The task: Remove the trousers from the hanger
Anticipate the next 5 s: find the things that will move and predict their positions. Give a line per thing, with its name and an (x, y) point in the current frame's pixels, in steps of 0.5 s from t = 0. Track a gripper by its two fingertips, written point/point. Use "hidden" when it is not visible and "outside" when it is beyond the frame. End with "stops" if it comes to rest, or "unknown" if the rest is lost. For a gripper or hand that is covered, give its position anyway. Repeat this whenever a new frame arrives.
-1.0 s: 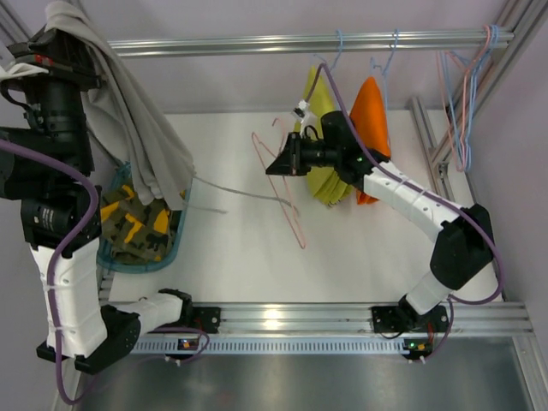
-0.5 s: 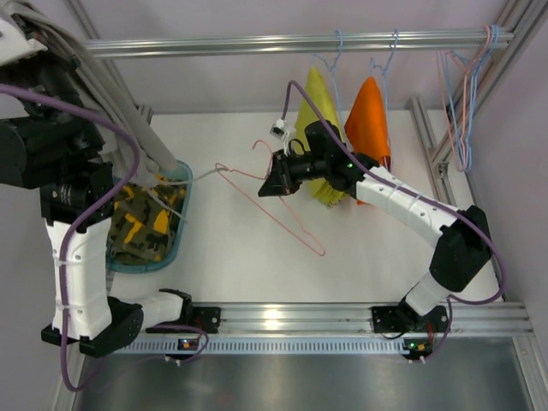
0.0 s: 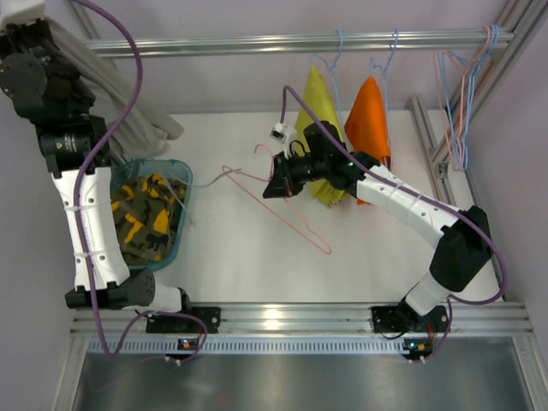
grey trousers: (103, 104) (33, 137) (103, 173) (144, 193) (149, 199) stops
pink wire hanger: (277, 199) (279, 199) (279, 197) (281, 194) (292, 184) (322, 195) (366, 197) (356, 205) (326, 209) (311, 209) (301, 205)
robot's left gripper: outside outside (67, 124)/(67, 124) (125, 190)/(125, 190) (141, 224)/(151, 225) (137, 192)/(170, 200) (161, 170)/(187, 180) (252, 151)/(258, 187) (305, 189)/(303, 207) (293, 205)/(293, 205) (282, 204)/(282, 204)
robot's right gripper: (262, 196)/(262, 196) (265, 197)/(265, 197) (265, 193)/(265, 193) (267, 192)/(267, 192) (279, 184)/(280, 184) (311, 195)/(311, 194) (370, 180)/(370, 180) (350, 193)/(350, 193) (314, 204)/(314, 204) (320, 219)/(328, 198) (345, 245)/(349, 229)

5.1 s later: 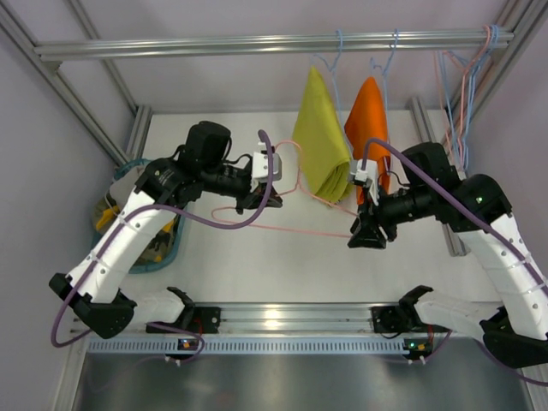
pink wire hanger: (299, 205) (307, 206) (330, 199) (397, 174) (458, 157) (453, 116) (445, 98) (439, 99) (434, 101) stops
robot's left gripper: (282, 205)/(282, 205) (281, 204)/(281, 207) (263, 159)/(274, 186) (255, 112)/(277, 137) (261, 119)/(283, 140) (248, 131)/(272, 148) (236, 141)/(261, 155) (220, 156)/(245, 162) (205, 160)/(229, 160) (201, 161)/(226, 161) (192, 174)/(219, 176)
robot's right gripper: (347, 243)/(349, 233) (347, 233)/(347, 233) (358, 233)/(358, 233) (402, 233)/(402, 233) (454, 222)/(454, 222) (448, 162)/(448, 162) (447, 131)/(447, 131) (438, 141)/(438, 141) (437, 141)/(437, 141) (419, 162)/(450, 161) (399, 191)/(432, 176)

